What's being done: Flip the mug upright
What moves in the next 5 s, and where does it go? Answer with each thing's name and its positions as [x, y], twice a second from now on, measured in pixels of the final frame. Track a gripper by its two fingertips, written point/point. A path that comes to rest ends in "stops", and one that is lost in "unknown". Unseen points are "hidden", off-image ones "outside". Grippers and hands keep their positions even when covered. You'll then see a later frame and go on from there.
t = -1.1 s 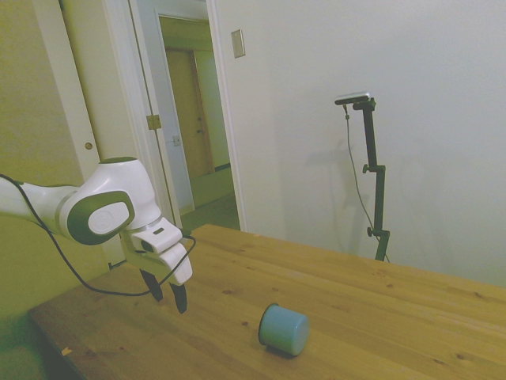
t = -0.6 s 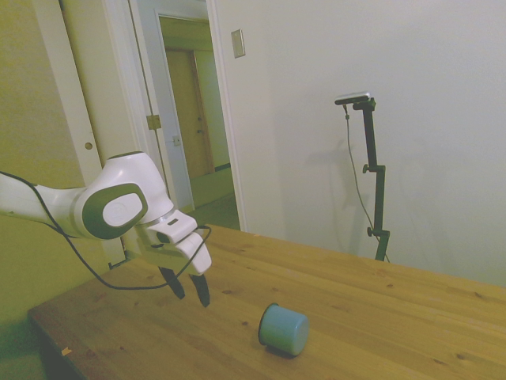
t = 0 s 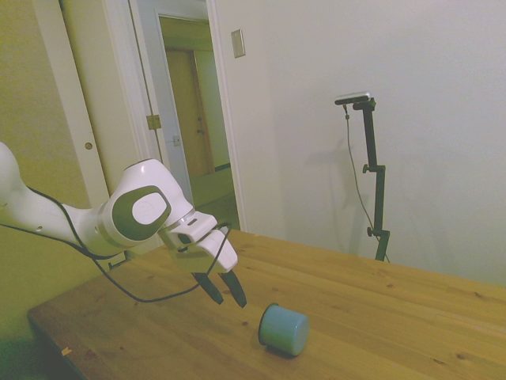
blue enamel mug: [284, 329] [284, 329] [284, 329] [284, 329] [284, 329] [284, 329] [288, 330] [294, 332] [295, 321] [294, 301] [270, 278]
gripper: [243, 301]/[222, 299] [265, 300]/[244, 305] [272, 299]/[254, 308] [277, 298]/[262, 310] [278, 300]/[266, 313] [294, 307]/[282, 320] [296, 303]/[284, 316] [290, 307]/[284, 313] [289, 312]/[288, 314] [288, 301]/[288, 301] [267, 265]/[267, 265]

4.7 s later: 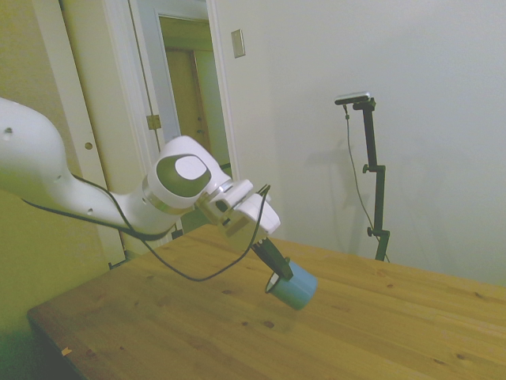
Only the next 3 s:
blue enamel mug: [291, 284] [256, 275] [238, 274] [232, 279] [228, 281] stops
gripper: [288, 279]/[288, 279] [252, 265]/[252, 265] [242, 269]/[242, 269] [238, 273]/[238, 273] [235, 274]/[235, 274] [237, 274]/[233, 271] [222, 256]/[210, 248]

